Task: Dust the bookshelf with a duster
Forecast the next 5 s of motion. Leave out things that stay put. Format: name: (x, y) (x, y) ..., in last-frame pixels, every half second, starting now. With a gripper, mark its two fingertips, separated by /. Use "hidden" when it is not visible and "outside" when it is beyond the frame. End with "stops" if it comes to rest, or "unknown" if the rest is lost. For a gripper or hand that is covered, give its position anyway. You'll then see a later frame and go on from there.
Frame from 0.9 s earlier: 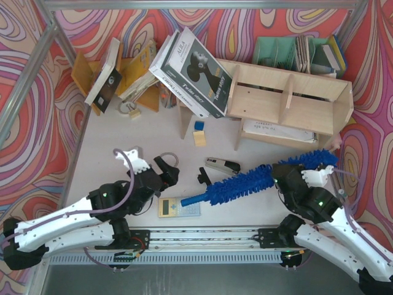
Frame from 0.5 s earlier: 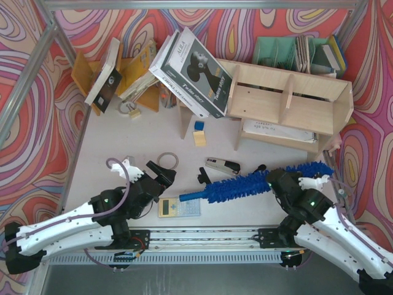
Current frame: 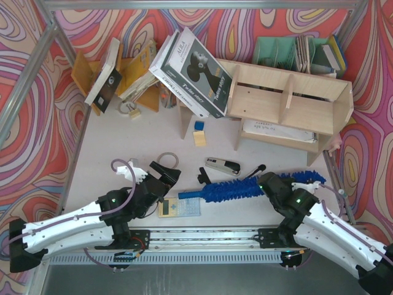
blue fluffy duster: (252, 187) (247, 188) (246, 190) stops
robot's left gripper: (168, 183)/(179, 172) (166, 183)/(176, 171) (165, 182)/(175, 170) (165, 182)/(176, 171) (159, 182)/(170, 170) (143, 170)/(160, 158) (122, 152)/(145, 144) (115, 155)/(136, 151) (113, 153)/(134, 149) (111, 150)/(131, 145) (111, 151)/(131, 145)
robot's right gripper: (268, 178)/(268, 183) (262, 181)/(262, 185) (260, 184)/(261, 190) (259, 178)/(260, 191) (263, 170)/(265, 186) (270, 154)/(282, 169) (257, 146)/(278, 153) (250, 146)/(273, 149) (247, 149)/(269, 150) (251, 149)/(272, 150) (260, 147)/(281, 150)

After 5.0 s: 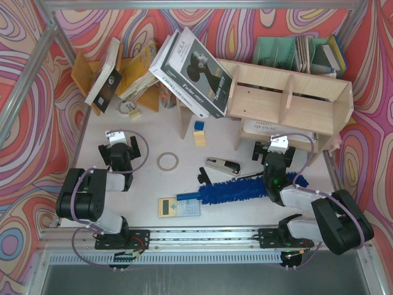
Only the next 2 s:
robot's right gripper: (261, 146)/(282, 149) (256, 145)/(277, 145) (253, 149)/(272, 148) (252, 146)/(271, 144) (252, 146)/(271, 144)

